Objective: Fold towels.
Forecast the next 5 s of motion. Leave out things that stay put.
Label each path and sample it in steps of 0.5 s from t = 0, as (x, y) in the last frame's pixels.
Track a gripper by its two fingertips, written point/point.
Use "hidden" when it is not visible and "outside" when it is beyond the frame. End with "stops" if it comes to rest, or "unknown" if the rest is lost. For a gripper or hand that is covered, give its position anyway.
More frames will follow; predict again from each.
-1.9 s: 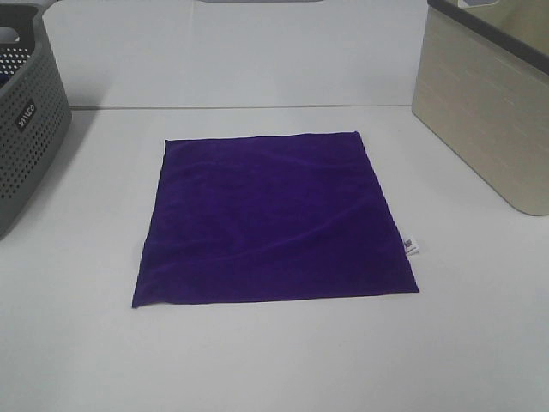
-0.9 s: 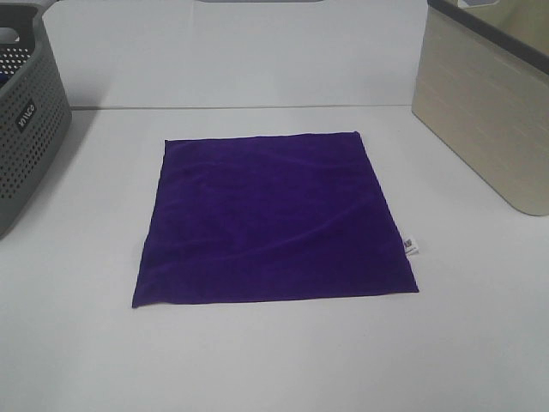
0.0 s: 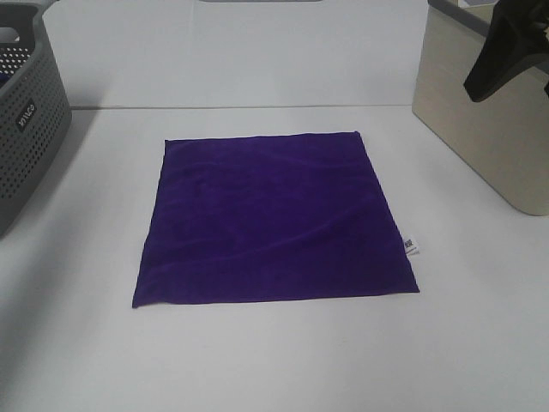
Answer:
purple towel: (271, 220) (271, 220) (271, 220) (271, 220) (271, 220) (271, 220) (270, 220) (269, 220) (269, 220) (269, 206) (271, 173)
left gripper: outside (93, 198)/(31, 210) (130, 218)/(74, 234) (142, 240)/(90, 257) (143, 242)/(96, 268) (145, 244)/(101, 275) (168, 249)/(120, 277) (227, 261)/(177, 273) (233, 272)/(208, 272) (219, 246)/(211, 245) (213, 175)/(206, 175)
right gripper: (471, 96)/(547, 94) (492, 122)/(545, 155) (443, 204)/(495, 232) (427, 235)/(475, 262) (428, 233)/(476, 259) (422, 231)/(470, 259) (388, 233)/(437, 263) (330, 249)/(373, 264) (329, 269)/(350, 268) (337, 238)/(345, 235) (338, 154)/(346, 153)

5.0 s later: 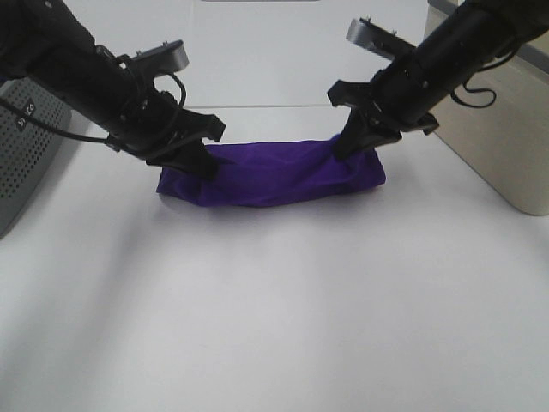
purple towel: (271, 173) (270, 164) (270, 160) (269, 164) (269, 165) (269, 165) (269, 165) (290, 163) (311, 161) (271, 166) (293, 164)
left gripper: (213, 175)/(206, 175) (223, 146)/(216, 146) (222, 139)/(214, 140) (223, 147)/(195, 152) (195, 140)/(150, 142) (170, 154)/(127, 167) (176, 161)/(140, 181) (239, 155)/(201, 172) (235, 168)/(228, 171) (204, 148)/(198, 150) (280, 145)/(274, 147)
right gripper: (338, 154)/(346, 153) (329, 132)/(336, 131) (325, 128)/(333, 127) (322, 145)/(353, 143) (332, 136)/(385, 134) (353, 122)/(412, 117) (359, 119)/(418, 114) (359, 119)/(418, 114) (359, 119)/(418, 114) (365, 84)/(429, 79) (377, 39)/(446, 35)

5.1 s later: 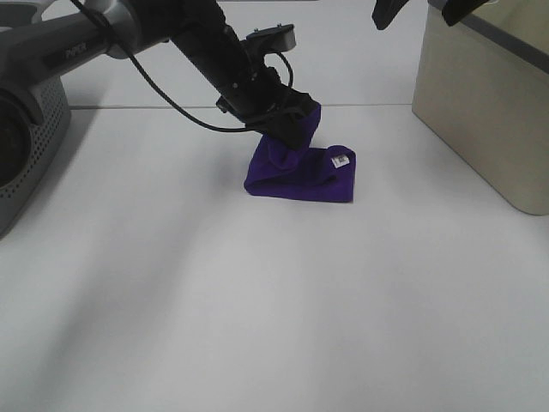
purple towel: (299, 164) (304, 165) (308, 166) stops
left gripper: (300, 144)/(294, 146) (321, 138)/(307, 141) (335, 117)/(306, 124) (263, 101)/(225, 106) (199, 97)/(159, 98) (192, 100)/(153, 99) (188, 101)/(148, 100) (187, 96)/(146, 94) (141, 53)/(82, 37) outside outside
right gripper: (380, 27)/(450, 23) (383, 16)/(454, 13) (381, 16)/(453, 14) (341, 40)/(395, 36) (316, 87)/(349, 83) (327, 139)/(345, 137) (334, 179)/(342, 179) (333, 152)/(340, 153) (407, 35)/(467, 15) outside outside

